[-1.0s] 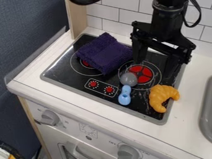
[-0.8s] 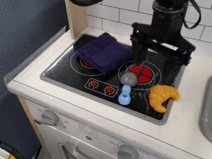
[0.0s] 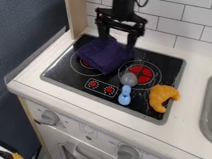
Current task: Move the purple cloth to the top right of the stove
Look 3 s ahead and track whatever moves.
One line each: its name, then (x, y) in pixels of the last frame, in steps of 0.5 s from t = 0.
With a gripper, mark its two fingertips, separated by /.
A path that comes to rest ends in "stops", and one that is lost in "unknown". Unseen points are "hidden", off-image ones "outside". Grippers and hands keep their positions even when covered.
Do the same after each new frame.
purple cloth: (105, 53) (105, 54) (105, 54) (118, 58) (139, 65) (158, 71) (172, 75)
grey spoon with blue handle: (127, 89) (127, 89) (127, 89) (128, 89) (130, 91) (131, 92) (131, 93)
orange toy croissant: (163, 97) (163, 97) (163, 97) (163, 97) (164, 98) (168, 101) (178, 108)
black robot gripper: (104, 40)/(130, 49) (93, 49)/(117, 55) (92, 54)/(116, 58) (105, 57)/(128, 62) (126, 62)/(149, 68) (144, 68)/(170, 76) (157, 72)/(185, 81)

